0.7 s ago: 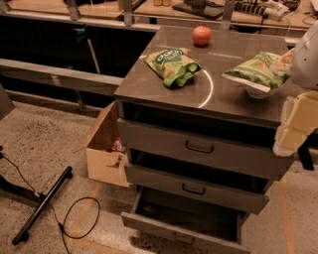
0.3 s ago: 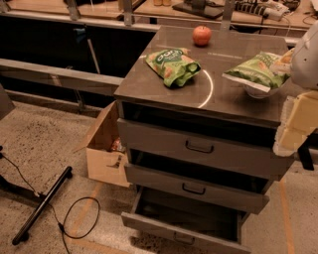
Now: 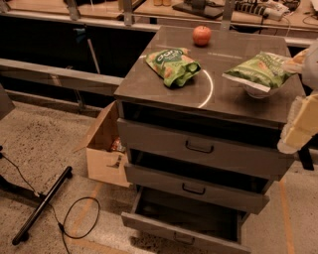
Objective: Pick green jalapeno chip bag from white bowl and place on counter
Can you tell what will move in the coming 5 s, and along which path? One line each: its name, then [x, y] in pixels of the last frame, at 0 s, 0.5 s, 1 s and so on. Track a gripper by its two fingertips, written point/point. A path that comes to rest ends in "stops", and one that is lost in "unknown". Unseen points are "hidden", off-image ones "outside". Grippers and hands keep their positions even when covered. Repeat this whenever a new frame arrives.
green jalapeno chip bag: [263, 71] [263, 71] [263, 71] [263, 71] [263, 71] [263, 71] [263, 71] [261, 69] [260, 66] [259, 61] [258, 49]
robot gripper: [285, 149]/[284, 66] [293, 136]/[307, 58] [294, 129]/[316, 54] [289, 123]/[316, 50] [276, 110]/[314, 44] [267, 110]/[302, 46] [260, 106]/[287, 50] [258, 98]/[277, 56] [262, 86]/[275, 61] [265, 74]/[273, 60] [267, 55]/[273, 44]

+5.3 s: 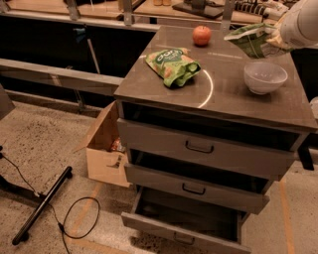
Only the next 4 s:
green jalapeno chip bag: [257, 41] [253, 33] [247, 30] [241, 32] [240, 34] [239, 40] [237, 45] [236, 50] [237, 52]
robot gripper: [268, 41]/[273, 31] [263, 28]/[268, 20] [257, 23]/[262, 15] [249, 25]/[255, 18] [247, 29]/[252, 22] [247, 40]/[256, 25] [248, 52]/[260, 28] [255, 58]/[271, 28] [277, 56]/[298, 23]

